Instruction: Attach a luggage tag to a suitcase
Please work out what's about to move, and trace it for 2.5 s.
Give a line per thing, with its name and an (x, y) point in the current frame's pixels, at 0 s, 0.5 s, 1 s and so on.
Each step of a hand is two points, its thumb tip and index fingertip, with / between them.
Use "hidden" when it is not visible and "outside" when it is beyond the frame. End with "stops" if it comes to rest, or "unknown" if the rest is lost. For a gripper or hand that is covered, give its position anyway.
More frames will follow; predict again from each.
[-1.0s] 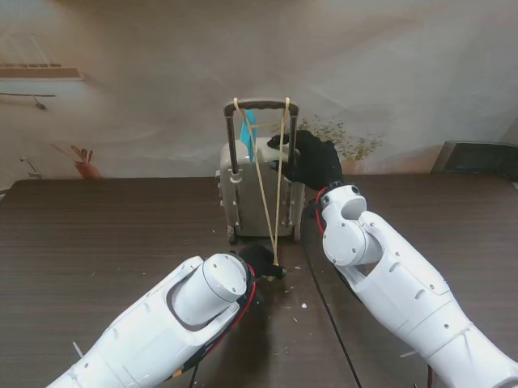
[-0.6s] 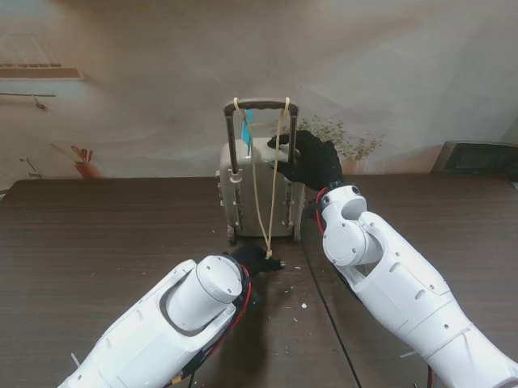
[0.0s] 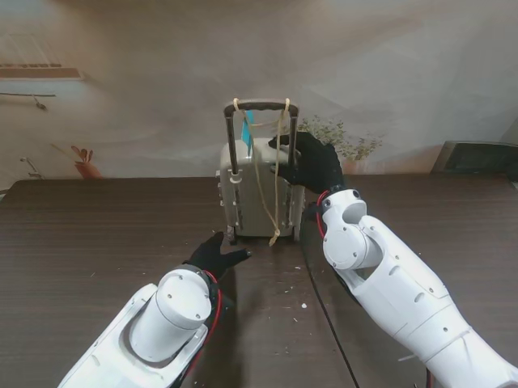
left hand: (249, 254)/(221, 234) (243, 242)/(216, 219) (236, 230)/(211, 203) (215, 245)/(204, 208) (206, 268)/(199, 229) (213, 284)/(206, 247)
right hand: (271, 168)/(269, 143) (282, 169)/(285, 135) (293, 170)/(301, 127) (308, 208)/(315, 165) (299, 258)/(307, 218) (298, 276)/(307, 239)

